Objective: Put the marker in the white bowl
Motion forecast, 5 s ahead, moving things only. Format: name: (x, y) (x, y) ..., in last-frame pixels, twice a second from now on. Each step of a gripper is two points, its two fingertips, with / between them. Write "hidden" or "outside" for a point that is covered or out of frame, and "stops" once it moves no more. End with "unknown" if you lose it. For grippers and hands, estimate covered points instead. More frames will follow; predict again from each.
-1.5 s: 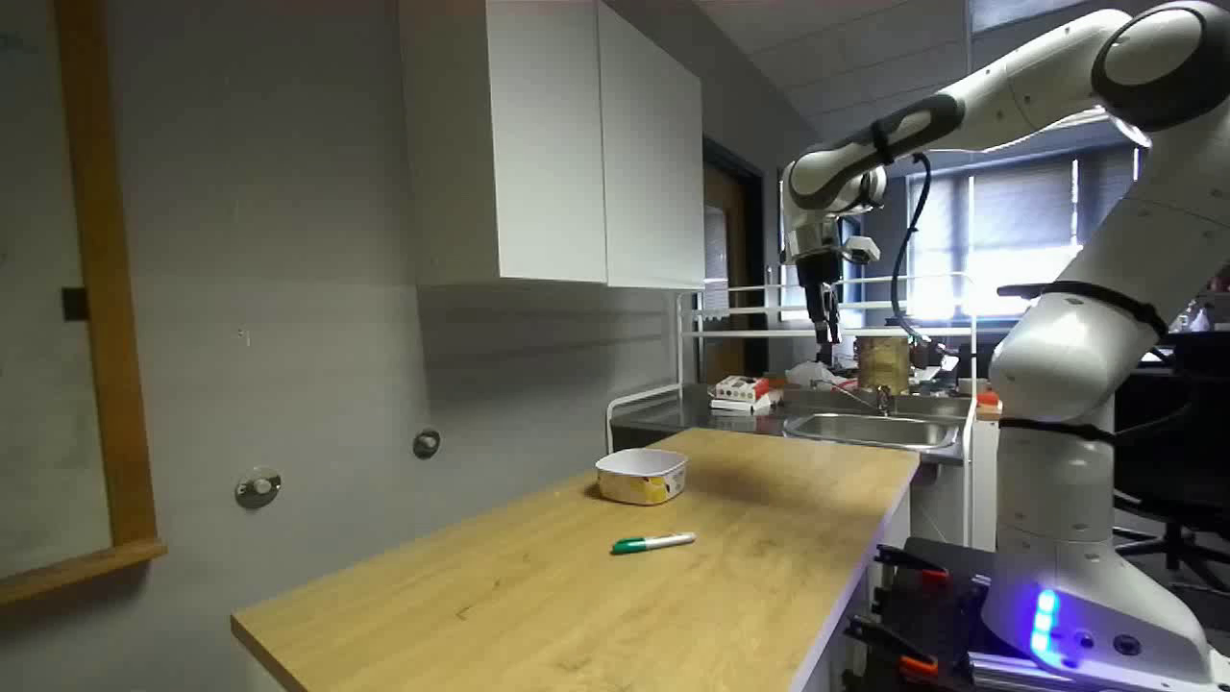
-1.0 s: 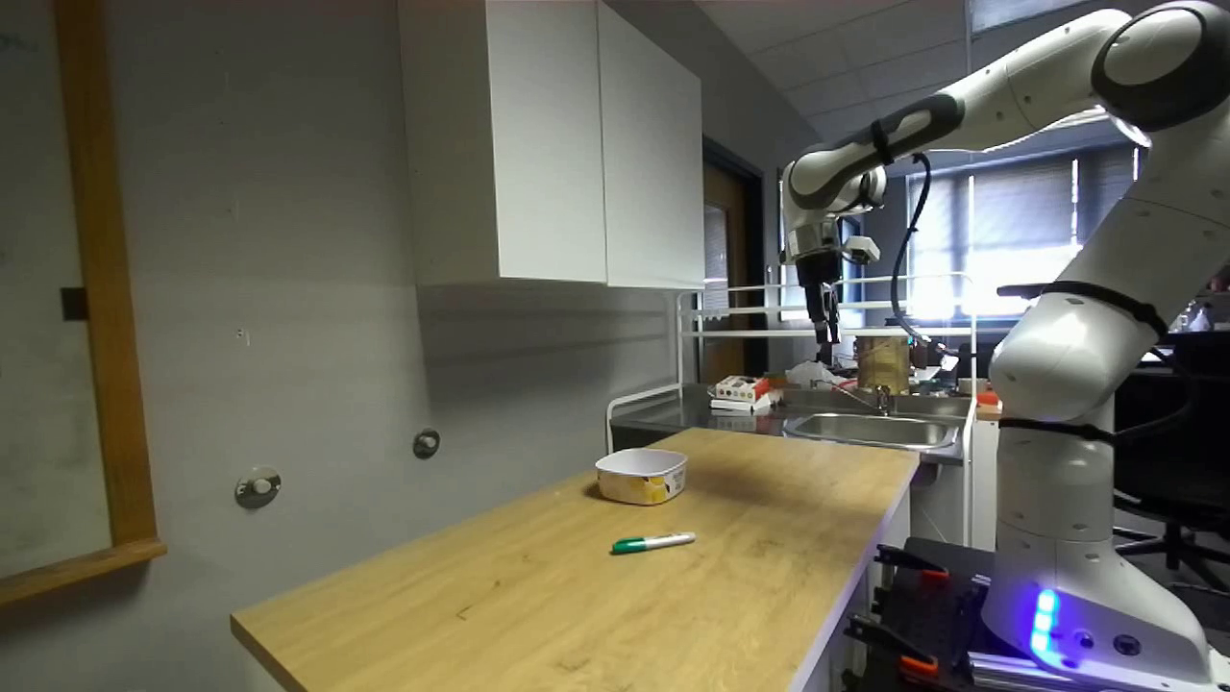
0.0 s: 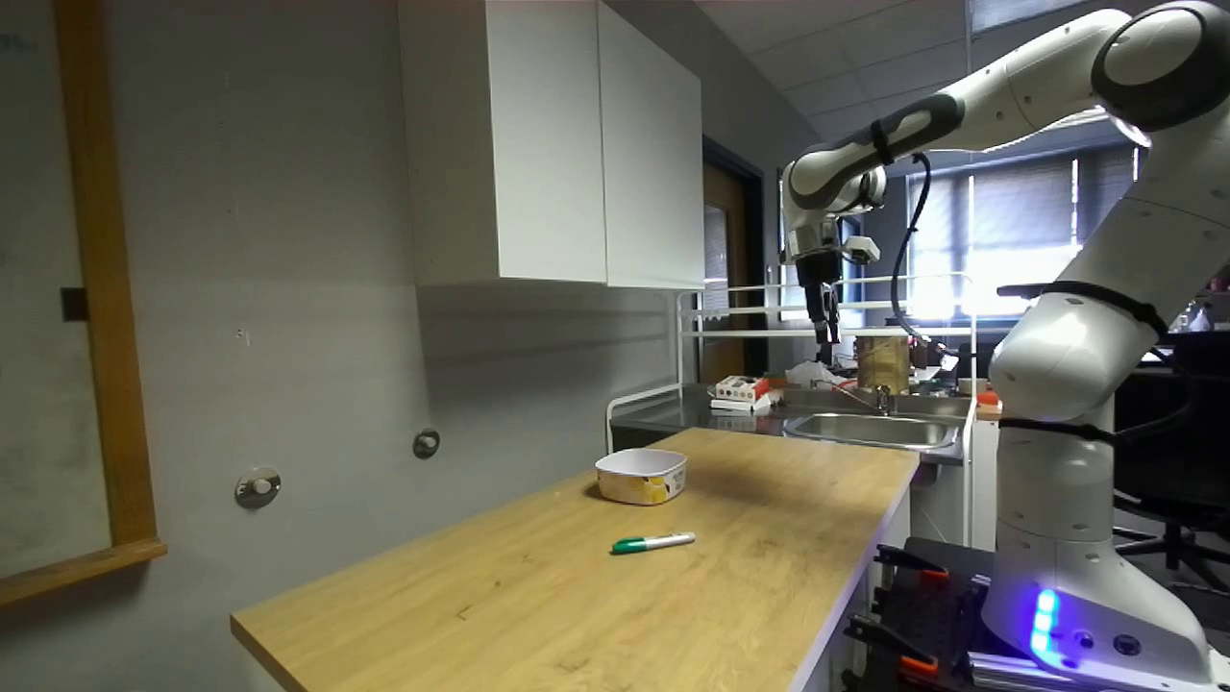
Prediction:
gripper: (834, 341)/(825, 342) (830, 344)/(821, 345) (807, 369)/(804, 378) (794, 417)/(804, 435) (797, 416)/(807, 435) (777, 440)/(797, 460) (726, 464)/(755, 482) (680, 461)/(707, 475) (685, 467)/(711, 480) (675, 495)/(706, 508) (643, 510)/(675, 524)

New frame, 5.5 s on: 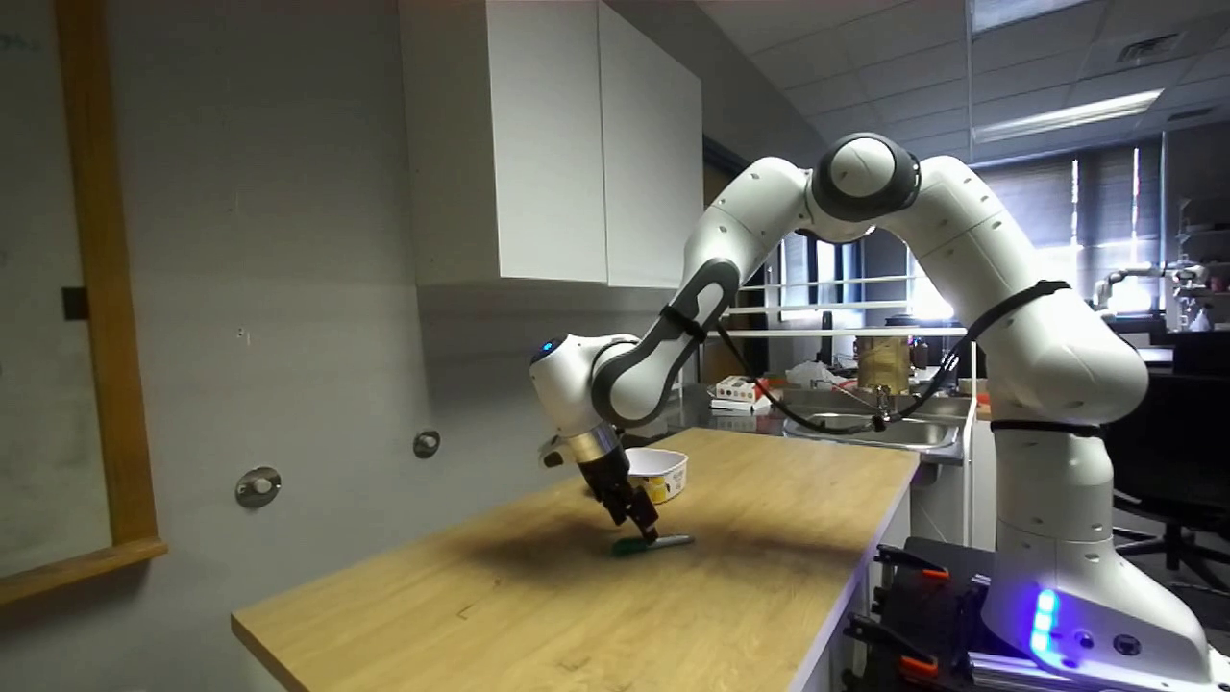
green-capped marker: (652, 544) (650, 540) (645, 534) (646, 529) (656, 509) (666, 458) (663, 392) (625, 383) (612, 387) (613, 394) (619, 419)
gripper: (622, 519)/(652, 537) (626, 528)/(654, 544) (635, 536)/(648, 543) (640, 539)/(644, 542) (656, 531)/(658, 532) (675, 477)/(676, 478) (664, 413)/(666, 414) (625, 401)/(627, 401) (607, 406)/(609, 407) (613, 411)/(615, 411) (618, 438)/(620, 438)

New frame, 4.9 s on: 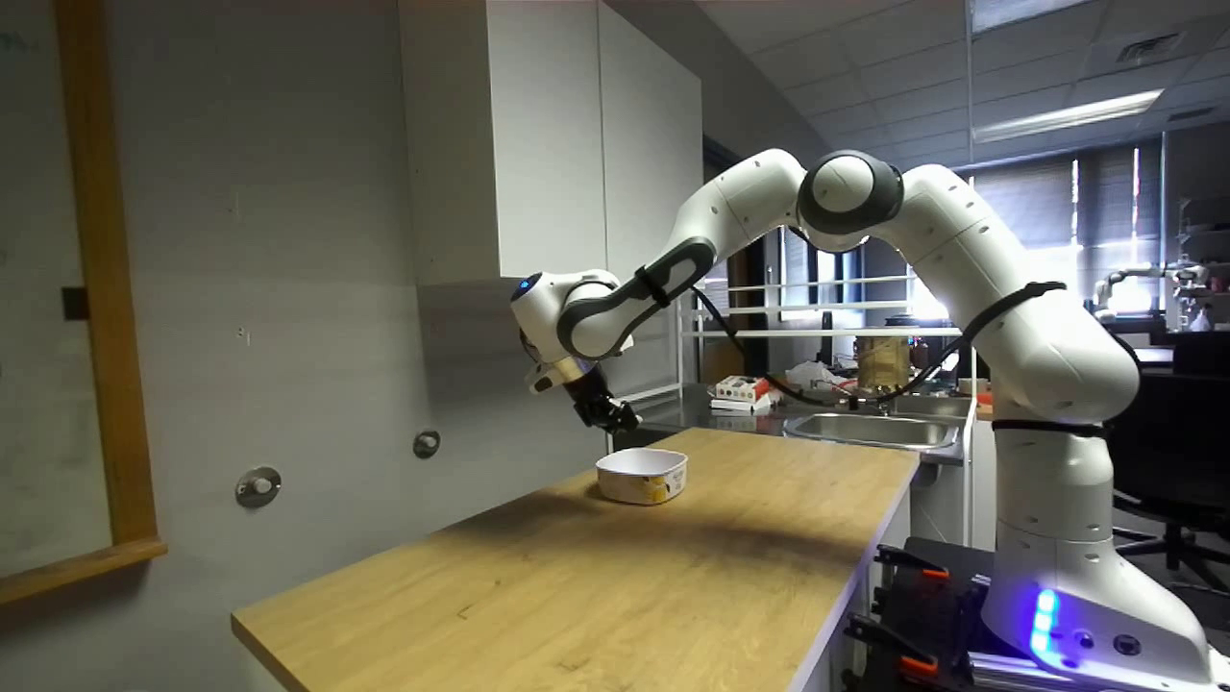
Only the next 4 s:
green-capped marker: (619, 417) (621, 433) (617, 437) (614, 440) (599, 447) (593, 452) (596, 452) hidden hidden
gripper: (618, 435)/(620, 435) (619, 449)/(620, 449) (620, 454)/(622, 454) (616, 459)/(617, 459) (598, 466)/(601, 466) (589, 471)/(592, 471) (604, 454)/(606, 454) (620, 451)/(623, 451) (635, 446)/(656, 444)

